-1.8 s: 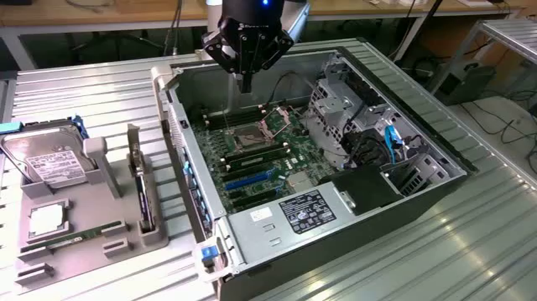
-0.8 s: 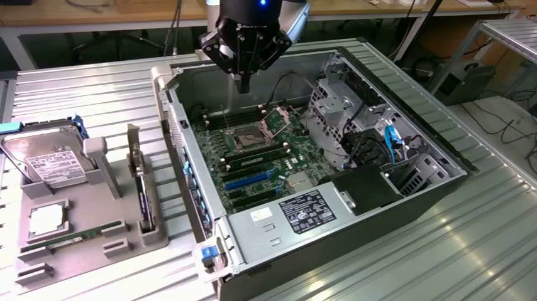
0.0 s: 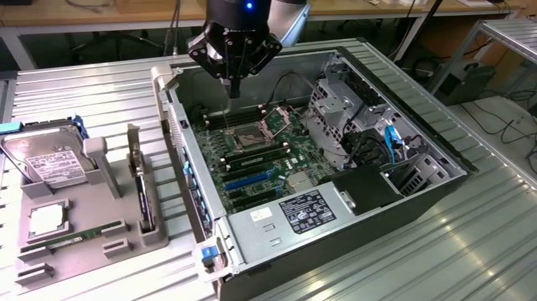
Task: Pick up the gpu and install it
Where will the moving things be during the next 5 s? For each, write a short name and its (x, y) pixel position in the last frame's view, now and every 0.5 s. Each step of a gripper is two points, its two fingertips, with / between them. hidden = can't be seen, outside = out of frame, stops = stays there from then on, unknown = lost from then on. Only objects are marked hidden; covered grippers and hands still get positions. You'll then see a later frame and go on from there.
gripper: (230, 97)/(230, 97) (215, 101)/(215, 101) (200, 106)/(199, 106) (188, 111)/(187, 111) (175, 117)/(174, 117) (160, 124)/(160, 124) (145, 131)/(144, 131) (133, 137)/(132, 137) stops

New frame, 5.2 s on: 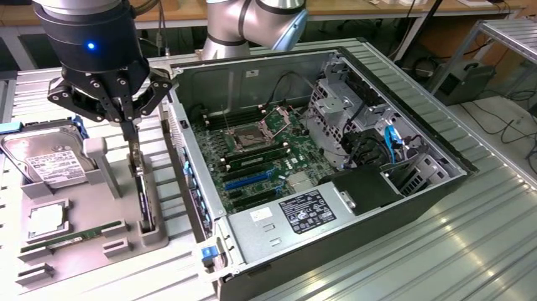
gripper: (133, 137)/(132, 137) (137, 137)/(128, 138) (143, 135)/(122, 139) (143, 140)/(123, 143) (144, 148)/(123, 152) (144, 156)/(124, 160) (145, 161)/(125, 164) (146, 164)/(126, 168) (147, 169)/(128, 172) (148, 172)/(129, 176) (149, 176)/(130, 180)

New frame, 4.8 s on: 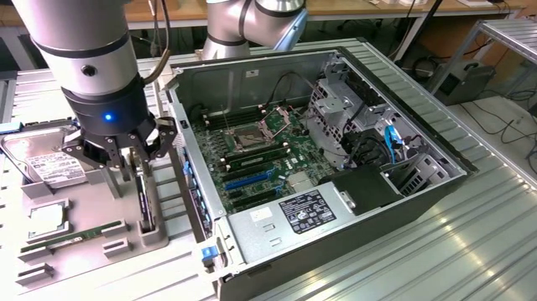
gripper: (148, 174)/(130, 178) (150, 179)/(131, 183) (151, 183)/(133, 187) (151, 185)/(134, 189) stops

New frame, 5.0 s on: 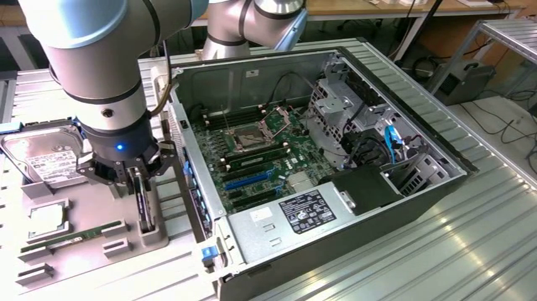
graphics card: (141, 189) (141, 189) (140, 189) (140, 189) (140, 189) (140, 189) (140, 189) (139, 186) (138, 183) (136, 176) (133, 168)
gripper: (148, 188)/(132, 192) (145, 189)/(135, 191) (145, 189)/(135, 191) (145, 189)/(135, 191) (145, 189)/(135, 191) (145, 189)/(135, 192) (145, 189)/(135, 192) (145, 187)/(134, 190) (143, 183)/(132, 185) (141, 176)/(130, 178) (138, 165)/(126, 168)

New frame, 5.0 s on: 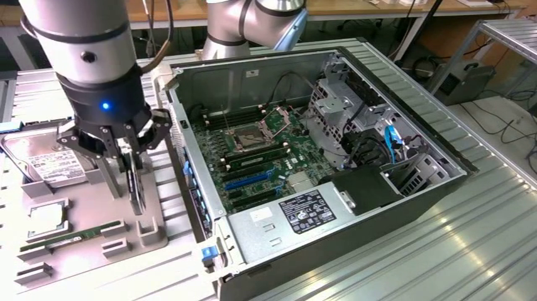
graphics card: (133, 168) (130, 159) (129, 151) (130, 144) (136, 136) (143, 129) (151, 122) (158, 115) (168, 111) (180, 107) (204, 107)
gripper: (138, 165)/(126, 168) (135, 157)/(123, 159) (134, 147)/(121, 150) (136, 139)/(123, 141) (142, 132)/(128, 134) (148, 124)/(134, 126) (156, 117)/(143, 119) (165, 112)/(152, 114) (174, 107)/(161, 108) (189, 103)/(176, 105) (211, 99)/(199, 101)

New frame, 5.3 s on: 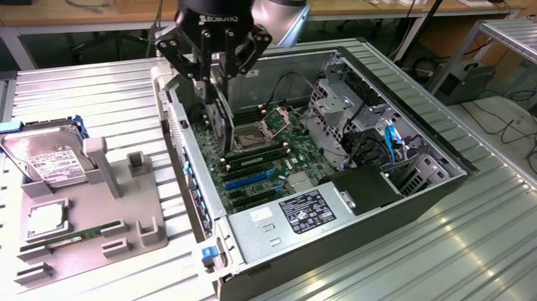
graphics card: (218, 107) (237, 108) (255, 110) (266, 111) (271, 112) (275, 114) stops
gripper: (221, 100)/(210, 102) (238, 102)/(226, 104) (254, 105)/(243, 106) (270, 107)/(260, 109) (281, 109)/(272, 110) stops

